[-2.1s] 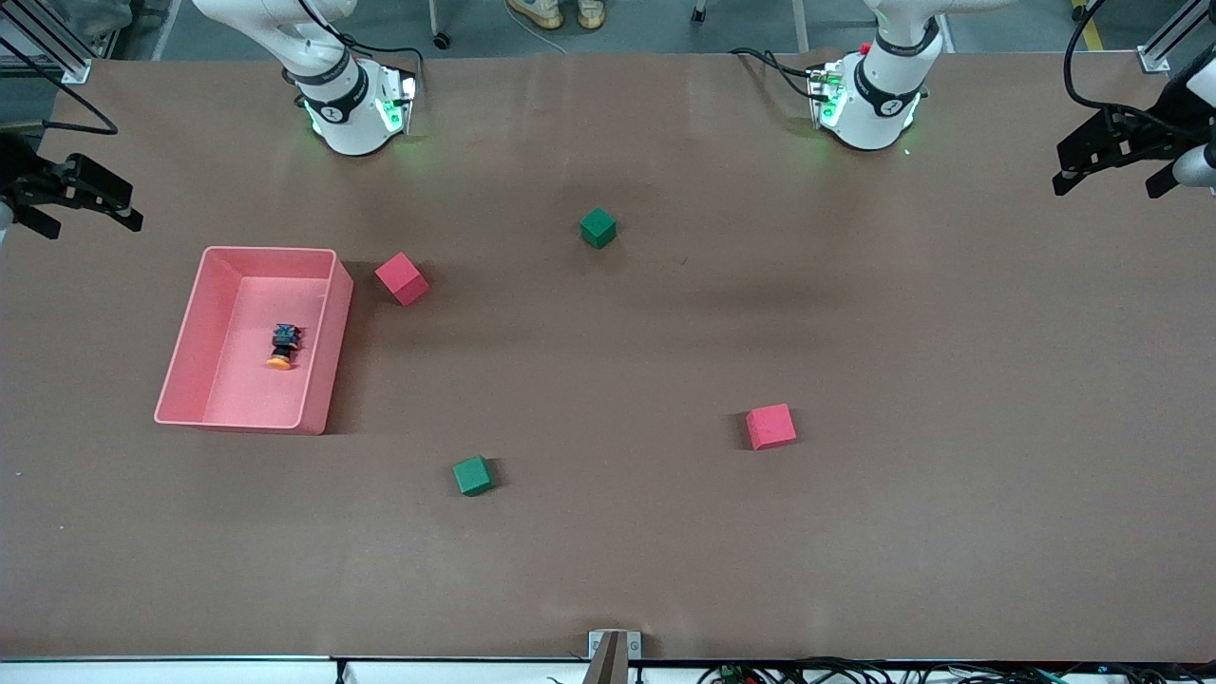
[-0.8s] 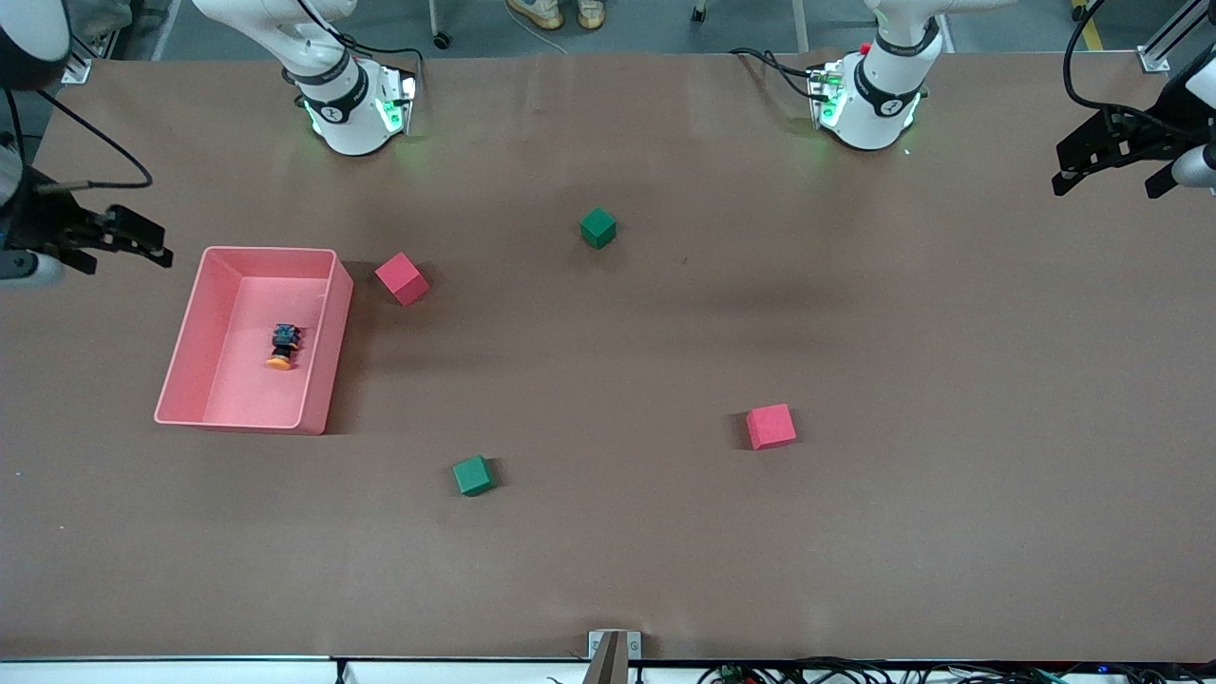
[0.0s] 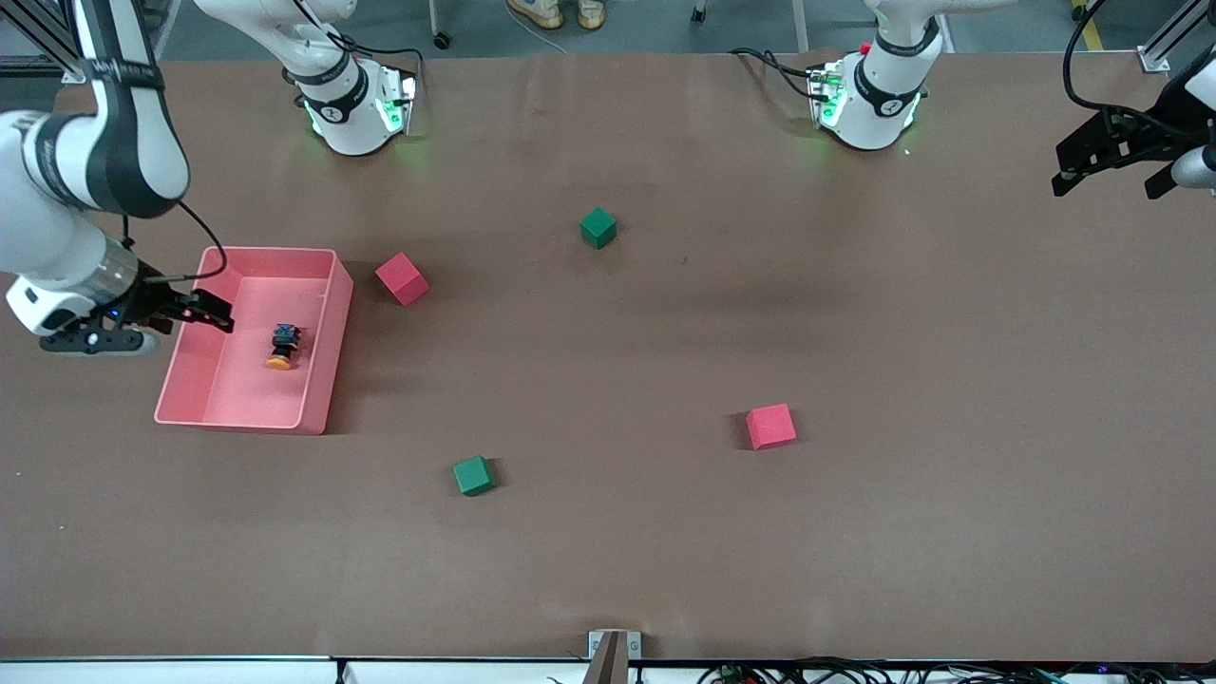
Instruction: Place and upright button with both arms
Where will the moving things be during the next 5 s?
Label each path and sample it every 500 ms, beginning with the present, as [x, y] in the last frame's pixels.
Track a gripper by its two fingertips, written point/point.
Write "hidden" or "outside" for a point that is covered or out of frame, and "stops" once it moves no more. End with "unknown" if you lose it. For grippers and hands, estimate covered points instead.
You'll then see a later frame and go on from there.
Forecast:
black push button with orange cap: [283, 346] [283, 346] [283, 346] [283, 346] [282, 346] [279, 346] [276, 346] [251, 342] [276, 340] [434, 343] [550, 352]
robot's left gripper: [1057, 191]/[1143, 193] [1057, 192]/[1143, 194] [1056, 192]/[1142, 194] [1052, 193]/[1137, 195] [1050, 197]/[1134, 199] [1050, 199]/[1134, 201] [1050, 199]/[1134, 201] [1050, 199]/[1135, 201] [1051, 203]/[1136, 205] [1047, 210]/[1130, 212] [1043, 222]/[1127, 224]
robot's right gripper: [169, 327]/[226, 326] [208, 351]/[259, 351] [230, 351]/[279, 351] [246, 353]/[293, 353] [256, 358]/[296, 358] [271, 361]/[289, 360] [278, 360]/[282, 360] [257, 356]/[261, 356] [287, 357]/[292, 356] [433, 356]/[438, 355] [547, 364]/[552, 363]

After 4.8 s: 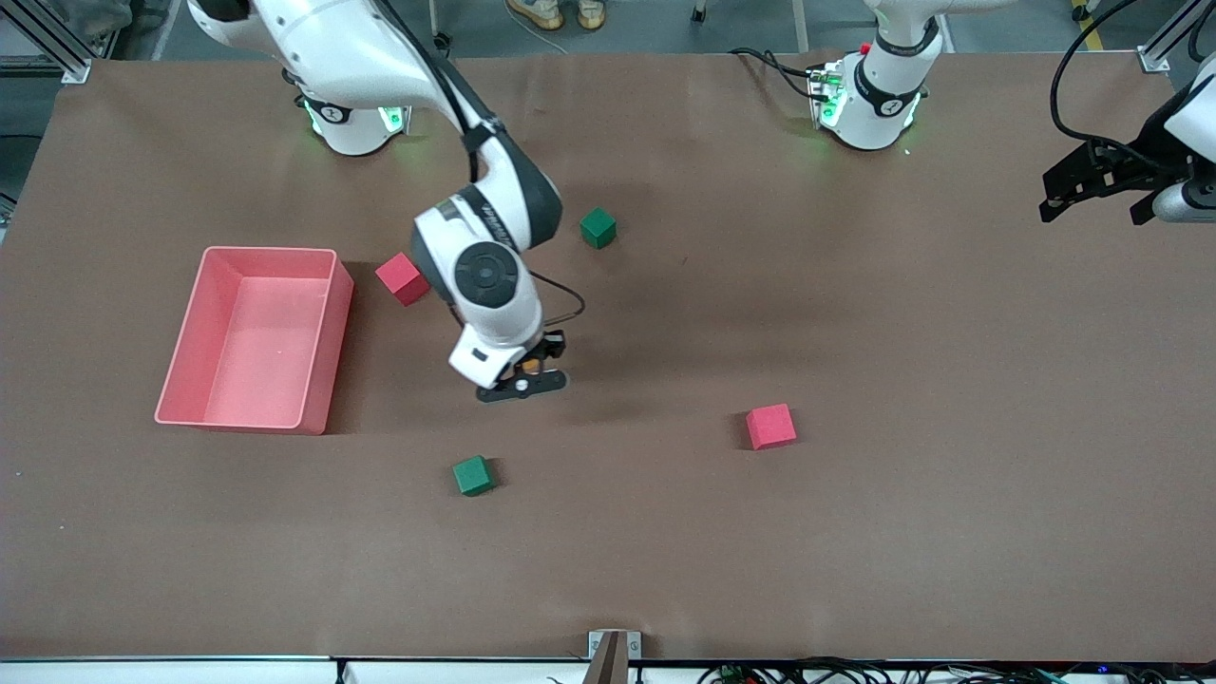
black push button with orange cap: [534, 352] [583, 352] hidden hidden hidden hidden [593, 359] [593, 359] [593, 359] [593, 359] hidden
robot's left gripper: [1045, 216]/[1129, 219] [1031, 238]/[1111, 242] [986, 282]/[1061, 284] [954, 323]/[1025, 324] [907, 341]/[973, 338] [854, 348]/[916, 343] [819, 350]/[879, 344] [726, 350]/[782, 338] [645, 368]/[697, 353] [587, 370]/[637, 356] [573, 376]/[622, 364]
robot's right gripper: [523, 362]/[528, 361] [572, 357]/[576, 356] [586, 346]/[590, 345] [585, 352]/[593, 350] [587, 371]/[628, 362] [578, 386]/[629, 377] [467, 373]/[529, 374] [278, 320]/[349, 327] [102, 277]/[180, 279] [51, 269]/[129, 269] [51, 265]/[130, 264]

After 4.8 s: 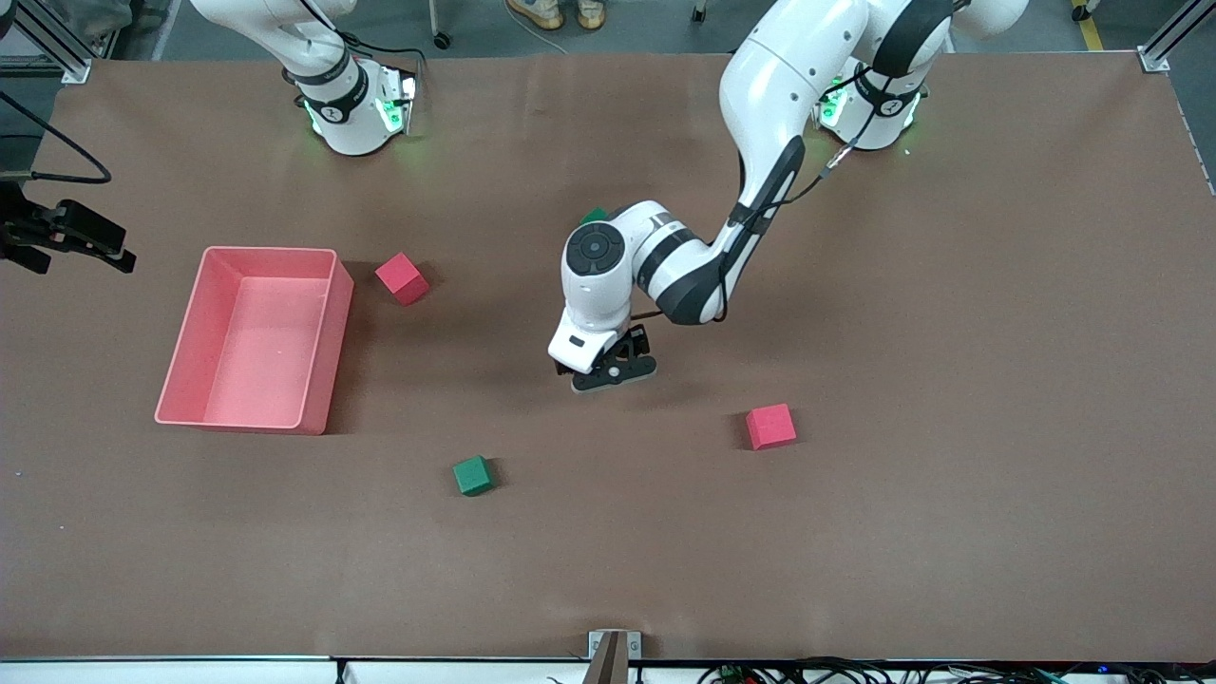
black push button with orange cap: hidden hidden hidden hidden hidden hidden hidden hidden [840, 319] [894, 329] hidden
robot's left gripper: [577, 374]/[626, 362] [574, 379]/[622, 368] [568, 370]/[614, 359] [573, 369]/[610, 360] [581, 369]/[601, 364] [584, 373]/[601, 368] [604, 374]/[621, 367] [683, 366]/[701, 354] [813, 338]/[830, 324] [897, 341]/[913, 326] [960, 363]/[975, 347]
robot's right gripper: [50, 266]/[129, 265] [52, 263]/[131, 262] [59, 255]/[137, 253] [67, 259]/[143, 258] [73, 260]/[149, 257] [75, 268]/[152, 264] [70, 267]/[147, 265] [63, 268]/[140, 266] [55, 267]/[133, 266] [56, 266]/[132, 264] [48, 260]/[123, 261]

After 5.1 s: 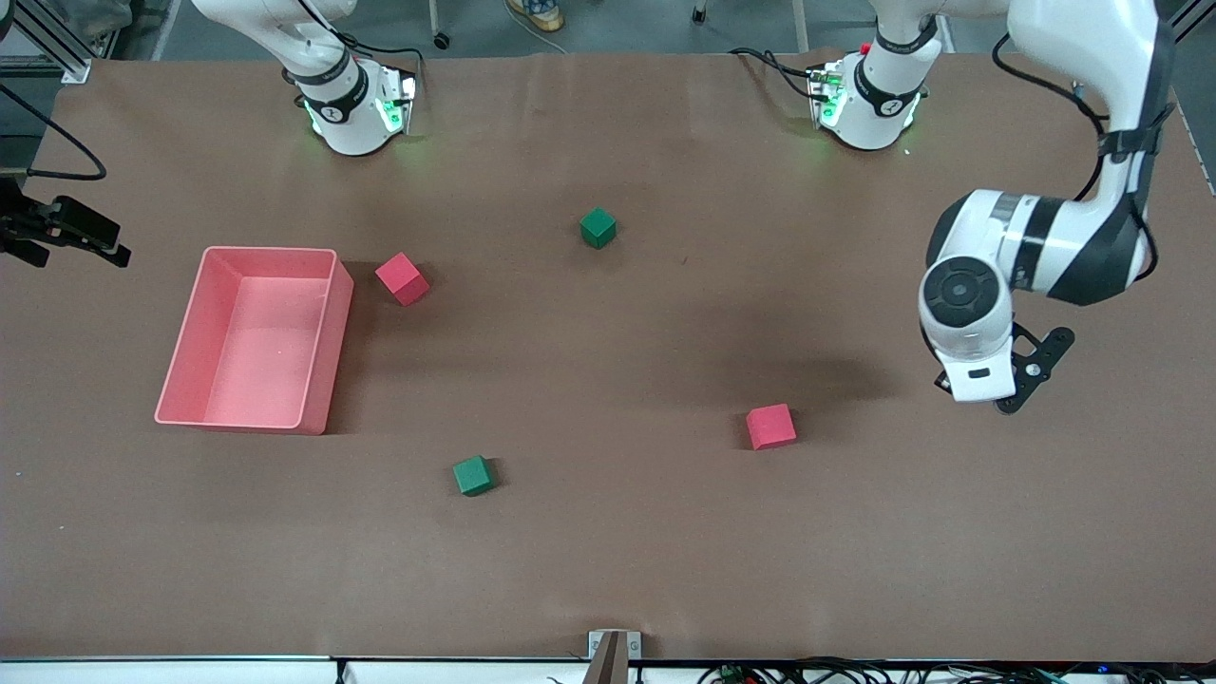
robot's left gripper: [969, 371]/[983, 354] [1001, 397]/[1008, 378] [1026, 395]/[1028, 375] [1033, 389]/[1034, 370] [1031, 391]/[1031, 372] [1026, 397]/[1027, 373] [1020, 411]/[1022, 361] [1033, 412]/[1036, 360] [1060, 417]/[1065, 362] [1082, 422]/[1096, 362] [1056, 418]/[1088, 360]
robot's right gripper: [48, 259]/[124, 260] [51, 262]/[128, 260] [60, 263]/[137, 259] [58, 264]/[136, 257] [55, 264]/[133, 257] [55, 264]/[133, 257] [56, 263]/[134, 256] [58, 264]/[136, 256] [59, 268]/[138, 260] [69, 278]/[148, 268] [69, 283]/[148, 274]

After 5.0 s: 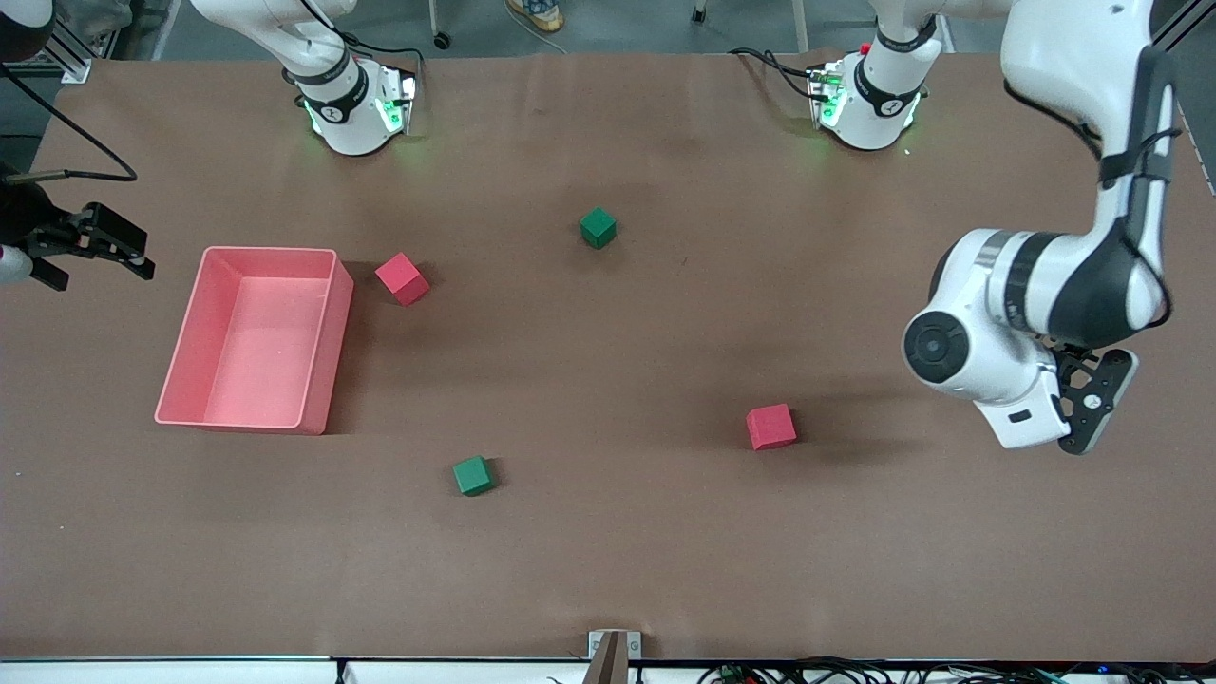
robot's left gripper: [1057, 419]/[1089, 360] [1045, 390]/[1096, 338] [1031, 337]/[1092, 296] [1037, 301]/[1105, 275] [1043, 295]/[1116, 281] [1051, 288]/[1126, 276] [1019, 272]/[1092, 265] [1025, 231]/[1101, 226] [1017, 205]/[1092, 199] [1011, 206]/[1086, 202] [1020, 207]/[1100, 202]

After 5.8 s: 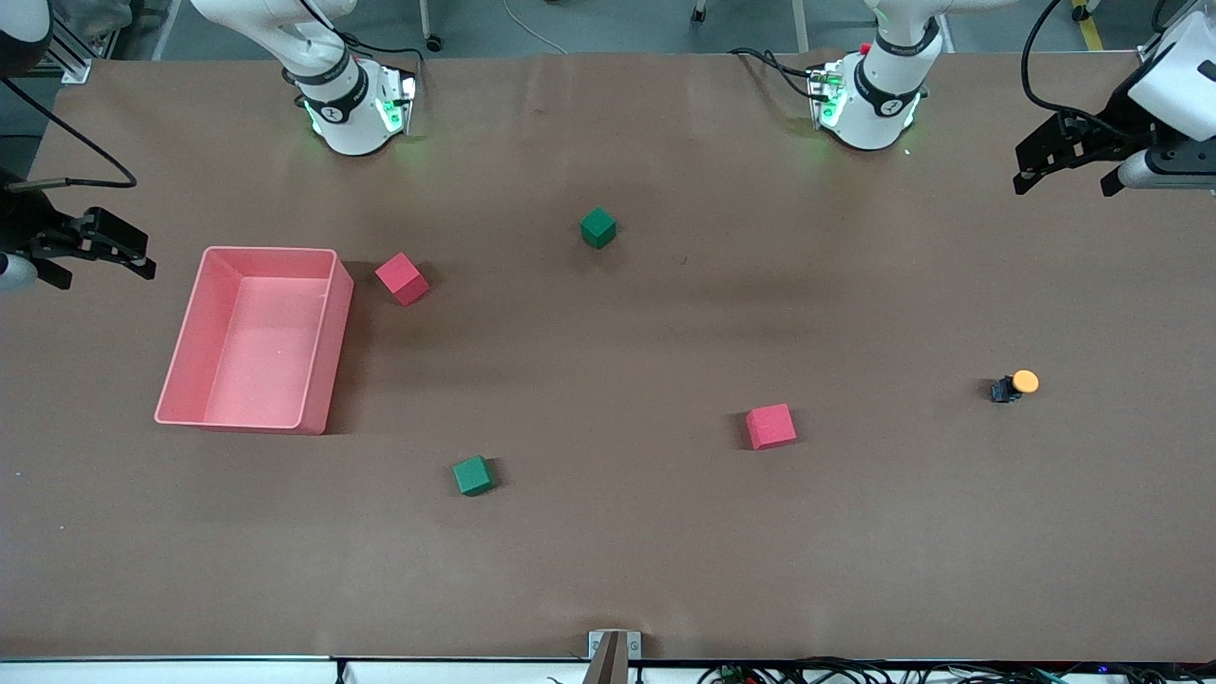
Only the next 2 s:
robot's right gripper: [72, 281]/[150, 272] [72, 281]/[149, 272] [72, 281]/[149, 272] [62, 272]/[141, 264] [51, 249]/[131, 243]

